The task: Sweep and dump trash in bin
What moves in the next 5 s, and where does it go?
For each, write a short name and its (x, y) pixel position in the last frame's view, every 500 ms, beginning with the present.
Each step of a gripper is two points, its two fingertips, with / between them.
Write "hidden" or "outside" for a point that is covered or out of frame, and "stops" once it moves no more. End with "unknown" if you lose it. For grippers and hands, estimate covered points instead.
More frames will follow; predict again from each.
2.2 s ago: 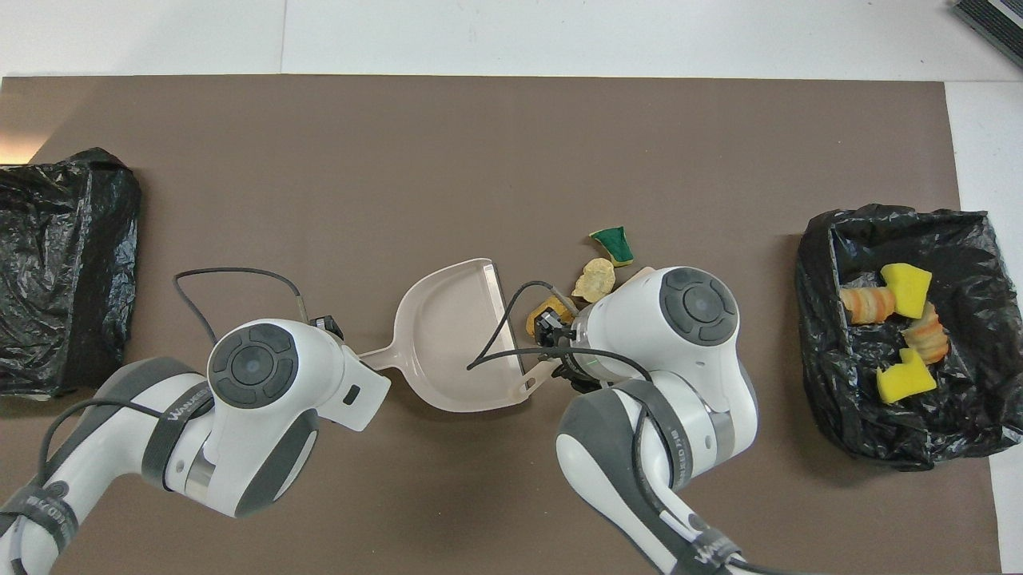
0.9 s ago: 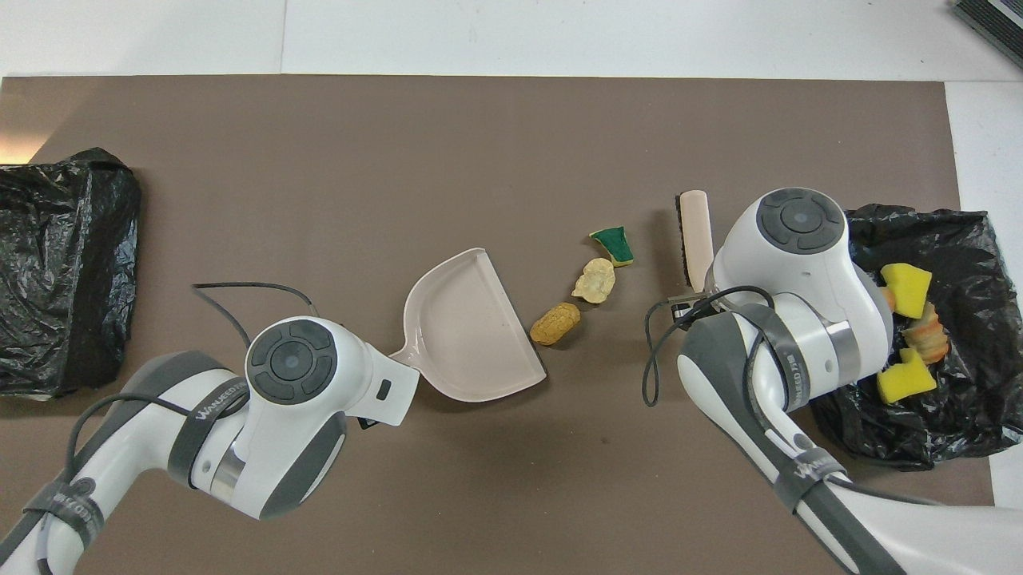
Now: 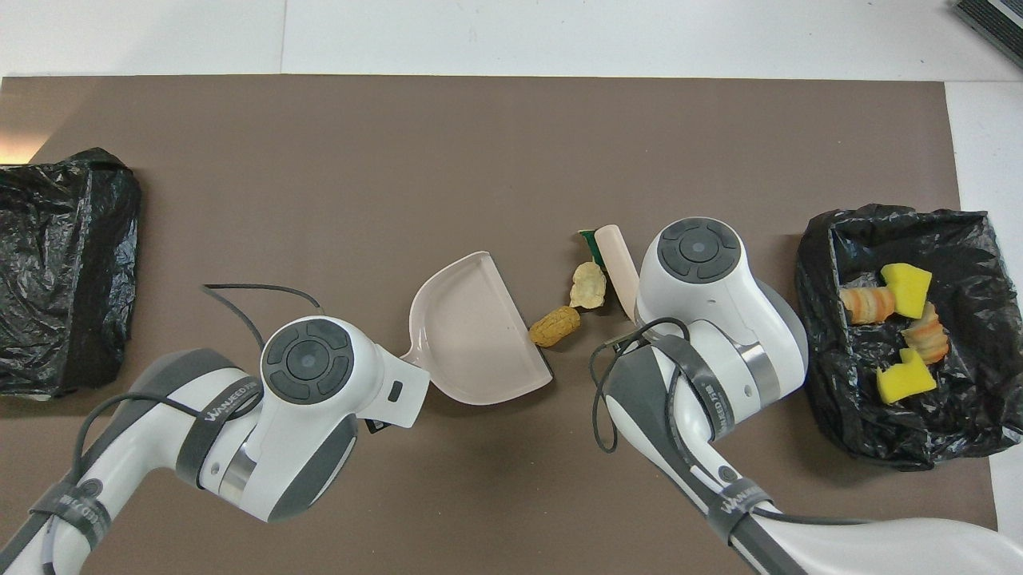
beige dustpan: (470, 335) (470, 336) (470, 337) (466, 326) (462, 319) (463, 310) (448, 290) (408, 258) (349, 241) (241, 257) (165, 266)
beige hand brush: (635, 307) (583, 331) (546, 357) (520, 372) (526, 375) (576, 364) (613, 356) (606, 377) (546, 434) (502, 480) (485, 497)
yellow and green sponge piece: (599, 246) (550, 271) (514, 294) (493, 299) (477, 333) (476, 338) (462, 320) (417, 292) (352, 277) (239, 290) (159, 298)
striped croissant piece: (588, 286) (554, 319) (534, 327) (528, 325) (525, 321) (527, 314) (513, 293) (471, 263) (409, 248) (292, 268) (212, 280)
brown oval nugget: (555, 326) (558, 347) (540, 366) hidden hidden (540, 348) (525, 330) (476, 306) (394, 298) (275, 320) (191, 333)
robot's left gripper: (375, 391)/(366, 371) (375, 390)/(366, 371) (373, 387)/(365, 367) (378, 374)/(371, 353) (377, 365)/(369, 345) (382, 357)/(375, 337) (362, 337)/(355, 317) (311, 310)/(305, 289) (239, 290)/(232, 267) (133, 304)/(128, 280) outside
robot's right gripper: (666, 351)/(651, 357) (612, 381)/(597, 386) (565, 415)/(549, 420) (541, 435)/(524, 439) (553, 443)/(535, 446) (602, 430)/(584, 432) (641, 410)/(624, 413) (635, 434)/(619, 437) (555, 503)/(537, 504) (502, 564)/(484, 564) (498, 571)/(481, 572)

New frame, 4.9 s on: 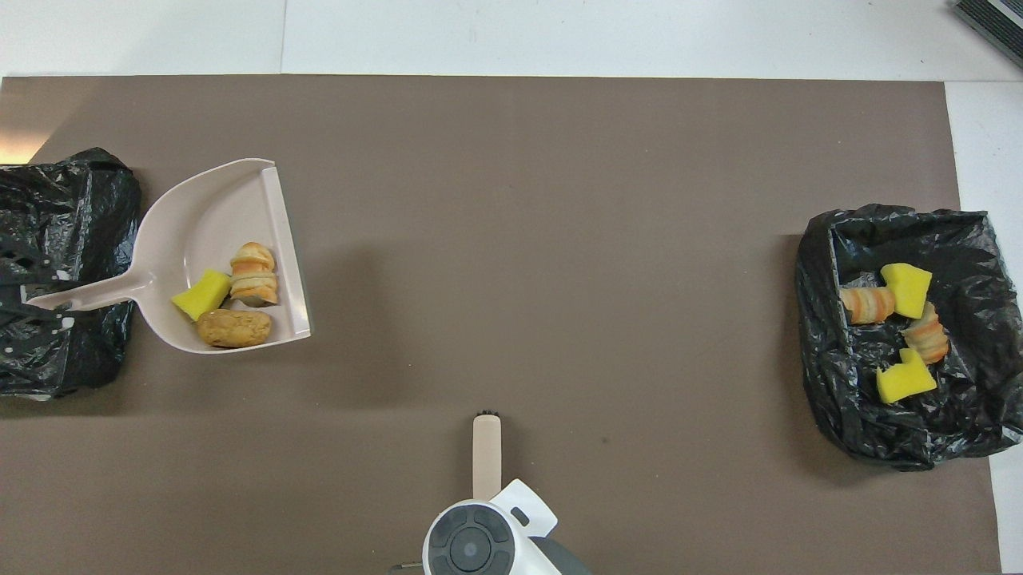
beige dustpan: (205, 262) (32, 280) (0, 284) hidden hidden hidden (27, 244) (150, 205) (328, 171) (445, 208) (476, 233)
yellow and green sponge piece: (201, 294) (22, 311) hidden hidden hidden hidden hidden hidden hidden hidden hidden
striped croissant piece: (253, 275) (73, 299) (23, 300) (39, 285) (45, 275) (40, 273) (40, 273) hidden hidden (40, 273) (40, 273)
brown oval nugget: (235, 327) (44, 352) (3, 352) (31, 333) (48, 320) (48, 319) (48, 319) hidden (48, 319) stops
robot's left gripper: outside outside outside outside outside outside outside (93, 276)/(70, 260) (285, 255)/(262, 247) (425, 291)/(404, 286) (481, 313)/(444, 312)
robot's right gripper: (498, 571)/(481, 571) outside (488, 572)/(471, 573) (490, 566)/(464, 568) (497, 550)/(432, 552) (604, 508)/(525, 496) (757, 397)/(670, 385) (795, 347)/(703, 335) (825, 332)/(733, 323) (869, 300)/(773, 299) (900, 284)/(802, 279)

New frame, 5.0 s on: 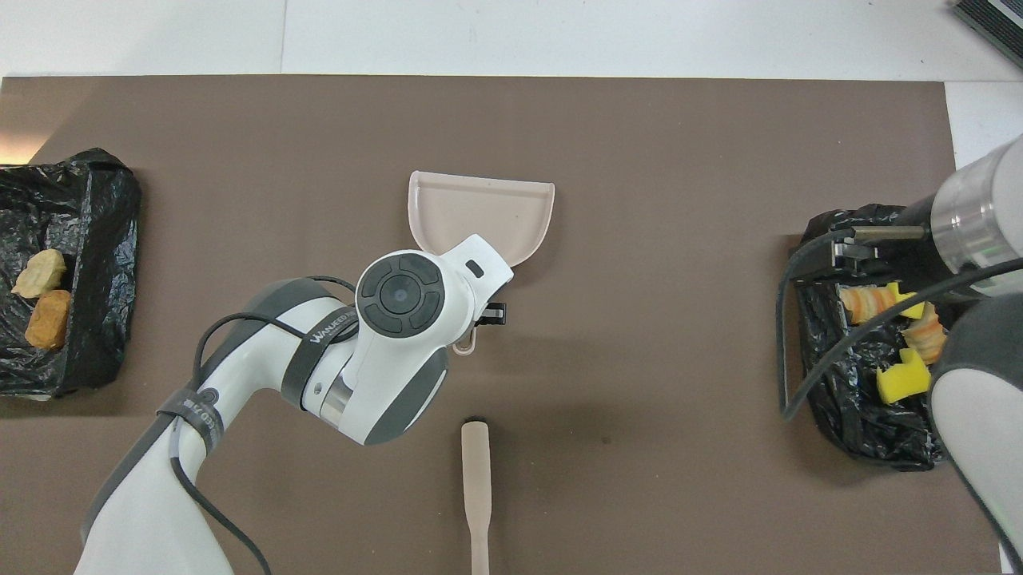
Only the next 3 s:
robot's left gripper: (481, 313)/(439, 311) (396, 230)/(331, 242) (273, 181)/(202, 194) (162, 211)/(78, 218) (113, 243)/(23, 245) (117, 248)/(27, 250) (116, 265)/(26, 266)
robot's right gripper: (901, 283)/(803, 278) (910, 279)/(813, 273) (909, 280)/(812, 273) (914, 280)/(818, 271) (949, 278)/(853, 264) (964, 278)/(868, 262) (964, 278)/(868, 262)

